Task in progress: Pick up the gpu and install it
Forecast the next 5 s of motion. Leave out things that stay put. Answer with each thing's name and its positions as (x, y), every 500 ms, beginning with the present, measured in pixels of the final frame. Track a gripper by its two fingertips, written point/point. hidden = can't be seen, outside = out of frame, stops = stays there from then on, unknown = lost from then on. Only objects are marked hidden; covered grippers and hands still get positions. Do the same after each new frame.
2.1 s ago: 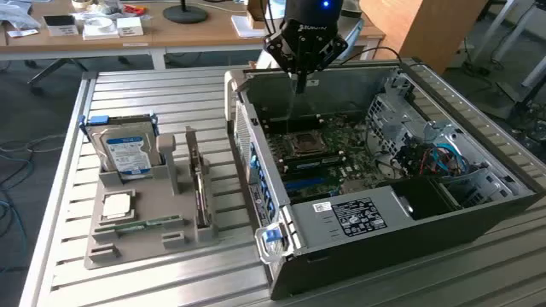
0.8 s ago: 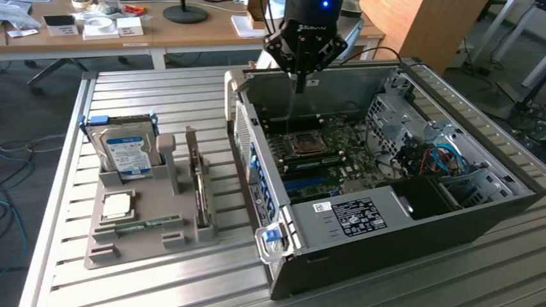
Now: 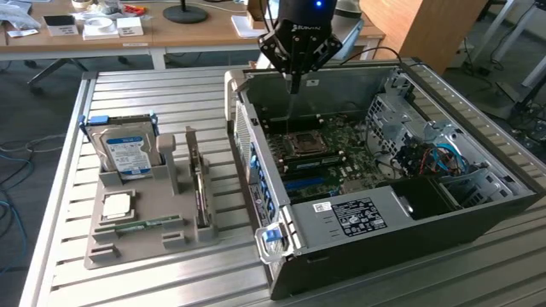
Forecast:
gripper: (292, 90)/(291, 90) (288, 90)/(288, 90) (285, 91)/(284, 91) (282, 91)/(281, 91) (278, 91)/(278, 91) (275, 92)/(275, 92) (272, 92)/(271, 92) (268, 92)/(268, 92) (264, 93)/(264, 93) (261, 93)/(260, 93) (257, 93)/(257, 93)

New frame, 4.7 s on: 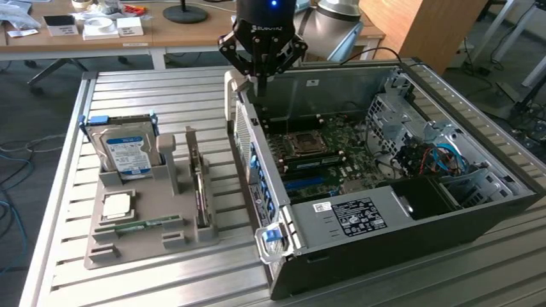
gripper: (259, 93)/(259, 93) (256, 93)/(256, 93) (253, 94)/(252, 94) (246, 95)/(245, 95) (238, 95)/(238, 95) (232, 96)/(232, 96) (227, 96)/(227, 96) (223, 97)/(223, 97) (219, 97)/(218, 97) stops

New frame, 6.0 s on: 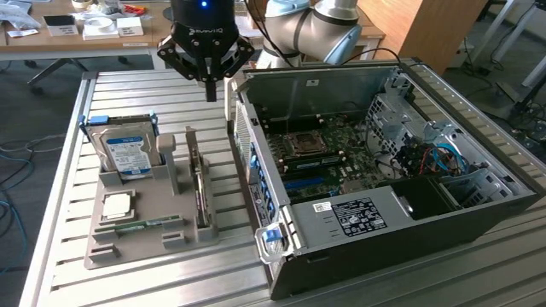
gripper: (212, 98)/(212, 98) (205, 99)/(205, 99) (198, 100)/(197, 100) (191, 101)/(191, 101) (189, 102)/(188, 102) (188, 105)/(187, 105) (187, 110)/(186, 110) (186, 115)/(186, 115) stops

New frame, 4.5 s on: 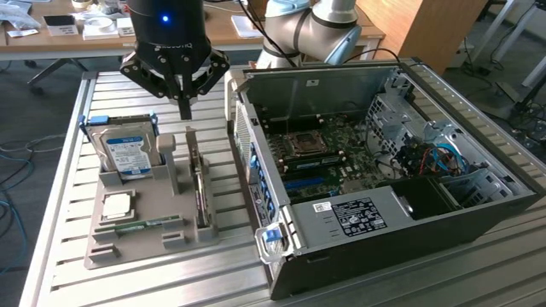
gripper: (186, 116)/(186, 116) (186, 119)/(186, 119) (185, 123)/(185, 123) (183, 126)/(183, 126) (183, 127)/(182, 127) (183, 127)/(182, 127) (183, 127)/(182, 127) (187, 127)/(178, 127) (194, 126)/(171, 128) stops

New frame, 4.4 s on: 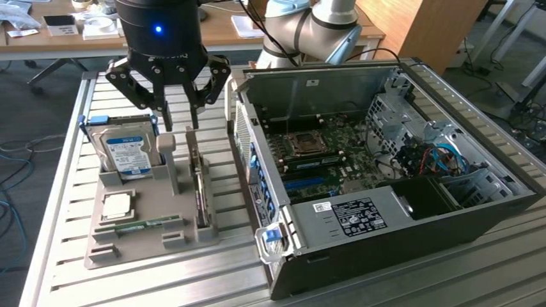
gripper: (194, 126)/(170, 128) (194, 126)/(170, 128) (194, 126)/(170, 128) (195, 129)/(171, 131) (195, 134)/(172, 136) (196, 138)/(173, 140) stops

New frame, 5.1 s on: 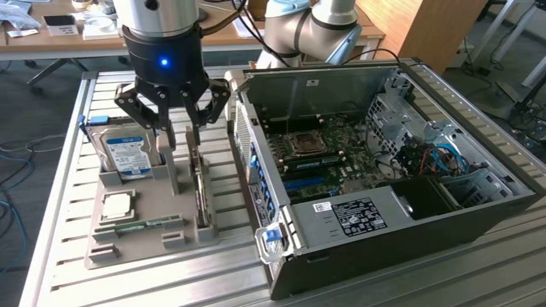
gripper: (196, 142)/(174, 144) (197, 144)/(174, 146) (197, 146)/(175, 148) (197, 147)/(175, 149) (197, 147)/(175, 149) (197, 150)/(176, 152) stops

